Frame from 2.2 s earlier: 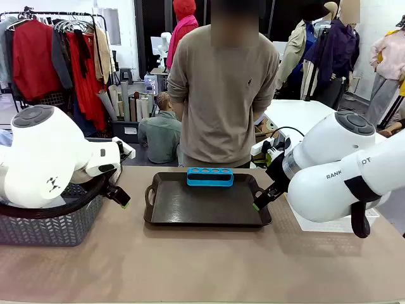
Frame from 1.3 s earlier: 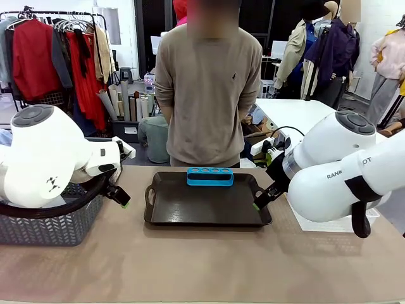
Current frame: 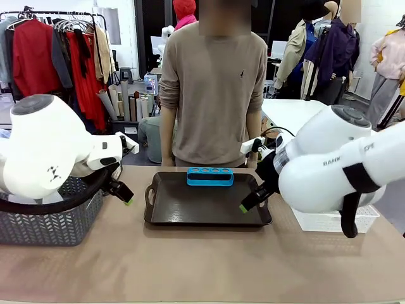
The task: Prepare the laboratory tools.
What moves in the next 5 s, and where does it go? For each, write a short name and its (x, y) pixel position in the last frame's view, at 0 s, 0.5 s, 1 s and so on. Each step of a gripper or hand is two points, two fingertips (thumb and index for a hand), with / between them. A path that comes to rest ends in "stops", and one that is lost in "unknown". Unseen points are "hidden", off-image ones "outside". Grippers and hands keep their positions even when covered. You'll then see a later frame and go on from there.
hand on the right: (248, 175)/(252, 184) (247, 176)/(251, 184) (249, 177)/(252, 186) (248, 177)/(251, 186) (248, 177)/(251, 186) (248, 177)/(251, 186) (249, 177)/(252, 186) (251, 177)/(255, 185) (263, 170)/(267, 178) (288, 154)/(294, 158) (313, 179)/(325, 182)
robot's left gripper: (129, 203)/(109, 189) (135, 178)/(117, 167) (122, 147)/(107, 138) (123, 148)/(108, 138) (103, 117)/(92, 105) (88, 90)/(79, 78) (82, 84)/(71, 74) (78, 80)/(66, 70) stops
robot's right gripper: (261, 204)/(241, 216) (256, 192)/(238, 201) (271, 162)/(256, 168) (270, 164)/(255, 170) (281, 135)/(273, 140) (313, 96)/(306, 98) (334, 88)/(329, 89) (342, 84)/(338, 85) stops

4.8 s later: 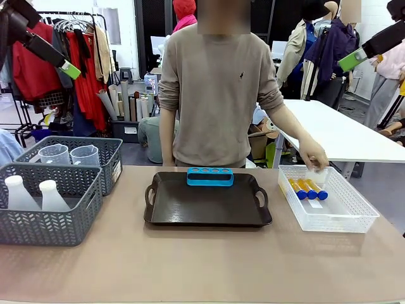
blue-capped test tube with yellow liquid: (316, 189) (318, 185) (305, 154) (239, 99) (218, 37) hidden hidden hidden hidden hidden (226, 164)
hand on the right: (311, 169)/(321, 170) (316, 183)/(329, 188) (302, 151)/(312, 150) (244, 93)/(243, 85) (225, 32)/(220, 21) outside outside outside outside outside (231, 153)/(224, 152)
robot's left gripper: (78, 79)/(66, 69) (78, 79)/(66, 69) (78, 79)/(66, 69) (80, 89)/(69, 77) (73, 116)/(60, 100) (77, 133)/(62, 119) (75, 137)/(60, 124) (78, 156)/(56, 147) (84, 160)/(61, 153) (86, 162)/(61, 158) (88, 162)/(64, 159)

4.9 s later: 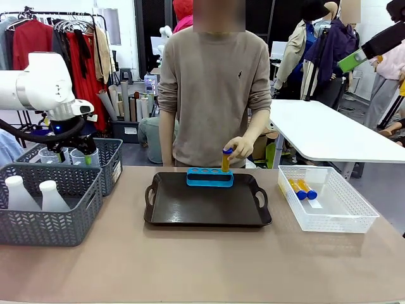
blue-capped test tube with yellow liquid: (226, 161) (226, 170) stops
blue-capped test tube with yellow liquid: (307, 189) (307, 189) (307, 189) (307, 189) (307, 189) (306, 189) (298, 175) (258, 105) (226, 48) hidden hidden
clear plastic measuring cup: (85, 161) (85, 161) (85, 161) (85, 157) (86, 137) (86, 117) (86, 96) (84, 68) (83, 46) (85, 47) (88, 47)
hand on the right: (231, 151)/(224, 149) (235, 157)/(228, 157) (253, 153)/(245, 149) (260, 165)/(265, 170) (276, 174)/(283, 178) (292, 182)/(301, 187) (297, 174)/(306, 177) (259, 99)/(260, 96) (228, 39)/(223, 31) outside outside
hand on the left: (173, 177)/(170, 186) (176, 176)/(172, 185) (181, 175)/(178, 184) (185, 173)/(182, 182) (182, 173)/(178, 182) (179, 173)/(175, 181) (176, 172)/(173, 181) (175, 173)/(172, 182) stops
robot's left gripper: (88, 163)/(64, 160) (88, 167)/(64, 163) (84, 170)/(69, 167) (79, 168)/(75, 167) (78, 159)/(74, 159) (73, 132)/(69, 131) (74, 99)/(72, 98) (66, 67)/(64, 66) (61, 45)/(59, 44) (62, 48)/(60, 47) (63, 48)/(62, 47)

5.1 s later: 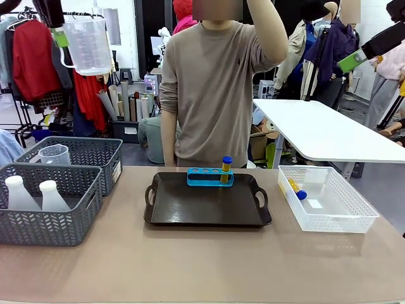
blue-capped test tube with yellow liquid: hidden (213, 53) (212, 131) (215, 158) (215, 166) (216, 169) (216, 169) (216, 169) (216, 169) (216, 169) hidden
clear plastic measuring cup: (88, 47) (133, 62) (145, 77) (121, 70) (120, 73) (135, 81) (184, 110) (222, 140) (235, 159) (241, 177) (240, 187)
hand on the right: outside (219, 44)/(213, 35) (217, 121)/(208, 114) (219, 145)/(212, 146) (224, 147)/(213, 147) (247, 158)/(245, 161) (258, 167)/(262, 174) (259, 169)/(263, 177) (272, 175)/(278, 182) (290, 185)/(299, 191) (299, 188)/(309, 192)
hand on the left: (175, 176)/(171, 185) (175, 176)/(171, 185) (175, 175)/(172, 184) (177, 175)/(173, 183) (180, 173)/(176, 182) (183, 171)/(179, 180) (185, 171)/(182, 180) (183, 171)/(179, 180) (180, 171)/(176, 180) stops
robot's left gripper: (68, 50)/(66, 49) (120, 69)/(119, 67) (127, 81)/(126, 80) (101, 74)/(100, 73) (99, 77)/(98, 76) (104, 79)/(103, 78) (177, 118)/(177, 116) (202, 141)/(202, 139) (208, 147)/(208, 145) (222, 174)/(222, 171) (221, 186)/(221, 184)

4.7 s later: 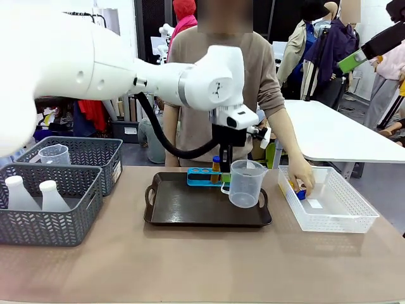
blue-capped test tube with yellow liquid: (297, 189) (300, 188) (290, 151) (250, 84) hidden hidden hidden hidden hidden (202, 133) (206, 158)
clear plastic measuring cup: (244, 184) (237, 189) (233, 193) stops
hand on the right: (297, 189)/(308, 194) (300, 187)/(311, 191) (289, 148)/(301, 150) (252, 79)/(256, 71) outside outside outside outside outside (209, 122)/(204, 117) (210, 146)/(202, 147)
robot's left gripper: (226, 182)/(226, 179) (218, 188)/(218, 186) (216, 193)/(217, 191) (216, 194)/(216, 189) (216, 191)/(216, 177) (216, 188)/(215, 172) (216, 184)/(215, 169) (189, 153)/(185, 139) (144, 133)/(130, 119) (99, 133)/(70, 120) (96, 140)/(68, 127)

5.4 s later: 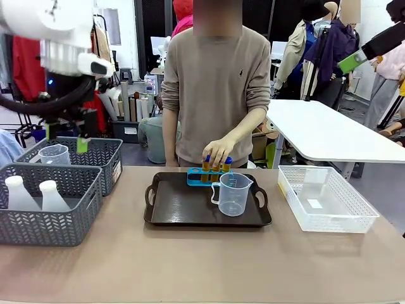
blue-capped test tube with yellow liquid: (287, 192) (287, 192) (287, 192) (287, 192) (287, 192) (280, 168) (273, 144) hidden hidden hidden (201, 22)
white conical flask: (55, 205) (55, 205) (55, 205) (55, 205) (55, 205) (59, 197) (62, 189) (69, 140) (77, 80) (88, 56) (98, 63)
hand on the right: (211, 156)/(203, 157) (238, 134)/(224, 128) (255, 147)/(249, 144) (271, 159)/(273, 159) (288, 171)/(298, 175) (279, 154)/(290, 156) (270, 137)/(283, 138) outside outside outside (202, 21)/(204, 3)
robot's left gripper: (86, 151)/(59, 138) (59, 183)/(30, 171) (61, 188)/(29, 182) (64, 188)/(30, 186) (62, 191)/(35, 190) (57, 192)/(43, 192) (63, 178)/(49, 177) (62, 122)/(48, 118) (71, 57)/(59, 52) (83, 28)/(73, 25) (109, 62)/(99, 59)

